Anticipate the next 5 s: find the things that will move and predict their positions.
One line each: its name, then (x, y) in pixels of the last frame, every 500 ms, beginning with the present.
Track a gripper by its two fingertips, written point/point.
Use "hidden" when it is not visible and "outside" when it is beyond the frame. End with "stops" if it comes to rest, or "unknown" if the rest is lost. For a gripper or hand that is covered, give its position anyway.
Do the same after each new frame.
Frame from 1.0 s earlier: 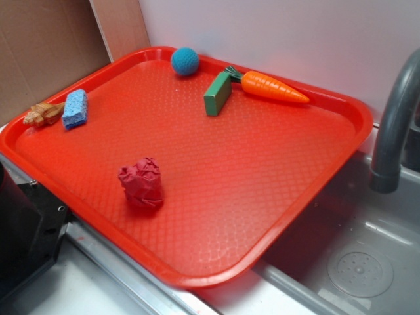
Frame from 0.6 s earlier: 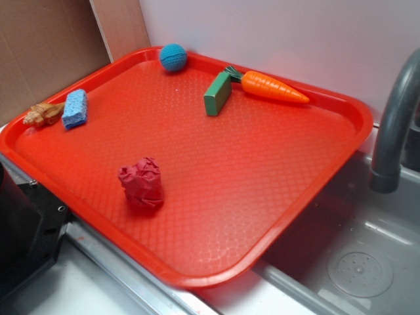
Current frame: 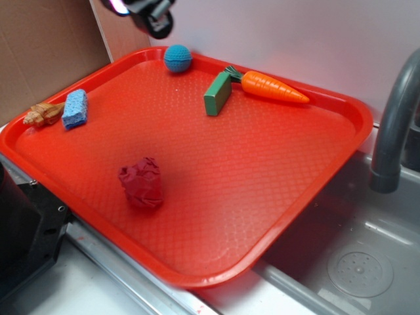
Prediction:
orange toy carrot: (268, 86) (268, 86) (268, 86) (268, 86) (268, 86) (268, 86) (272, 88) (281, 94) (279, 102) (286, 96) (288, 94)
green block: (217, 94) (217, 94) (217, 94) (217, 94) (217, 94) (217, 94) (218, 94) (220, 95) (220, 103) stops
red plastic tray: (190, 154) (190, 154) (190, 154) (190, 154) (190, 154) (190, 154) (191, 150) (191, 144) (190, 154) stops
crumpled red paper: (142, 182) (142, 182) (142, 182) (142, 182) (142, 182) (142, 182) (145, 174) (149, 161) (135, 182) stops
tan seashell: (44, 114) (44, 114) (44, 114) (44, 114) (44, 114) (44, 114) (43, 110) (43, 105) (45, 116) stops
robot's right gripper: (130, 14)/(161, 29) (158, 29)/(198, 43) (165, 39)/(208, 40) (165, 37)/(208, 38) (187, 66)/(229, 62) (192, 68)/(233, 62) (207, 75)/(248, 69) (229, 80)/(259, 77) (220, 43)/(259, 46) (218, 34)/(261, 39) (217, 55)/(264, 52)

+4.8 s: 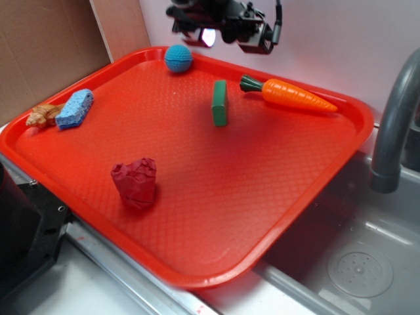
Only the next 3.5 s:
orange toy carrot: (287, 94) (289, 94) (289, 94) (288, 91) (287, 93) (282, 91) (276, 84) (194, 14)
robot's right gripper: (215, 43)/(260, 44) (236, 57)/(279, 62) (255, 65)/(284, 78) (255, 65)/(282, 84) (265, 82)/(290, 102) (260, 96)/(283, 112) (253, 75)/(277, 88) (178, 6)/(217, 7)

